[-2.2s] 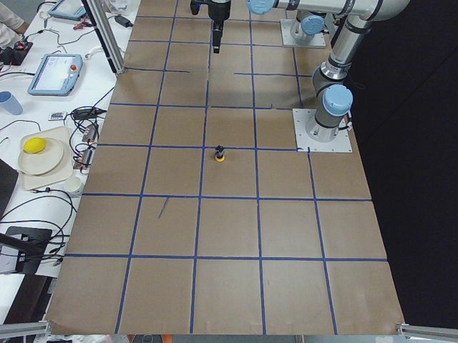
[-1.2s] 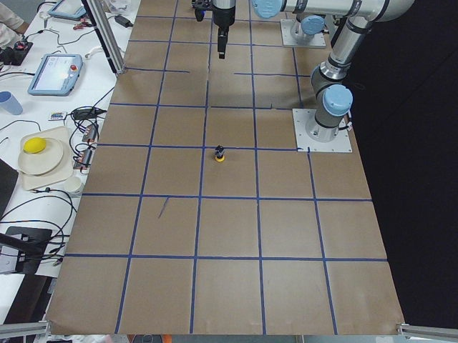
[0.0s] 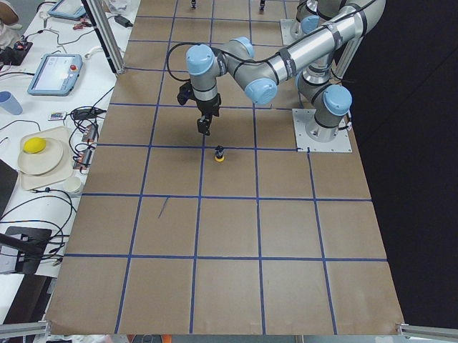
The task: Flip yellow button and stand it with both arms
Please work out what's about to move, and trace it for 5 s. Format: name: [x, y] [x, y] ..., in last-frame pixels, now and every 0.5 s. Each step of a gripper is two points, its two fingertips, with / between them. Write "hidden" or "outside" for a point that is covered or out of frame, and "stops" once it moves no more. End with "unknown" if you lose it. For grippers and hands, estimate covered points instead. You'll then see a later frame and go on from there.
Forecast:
robot gripper: [200, 131]/[208, 135] [201, 141]/[208, 144] [210, 149]/[218, 153] [211, 151]/[220, 155] [212, 153]/[220, 156] [212, 152]/[220, 155] [212, 150]/[219, 153] [215, 125]/[220, 127] [219, 78]/[224, 79] [223, 34]/[228, 34] outside

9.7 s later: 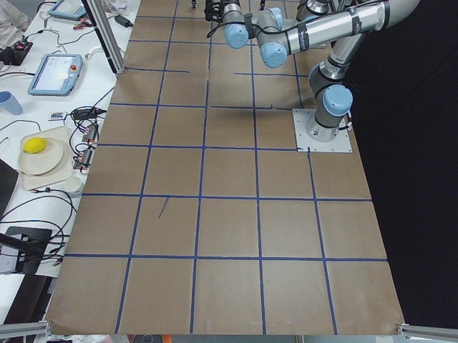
robot gripper: outside outside [213, 42]/[215, 44] [213, 50]/[214, 53] [213, 58]/[213, 61] [215, 58]/[215, 61] stops

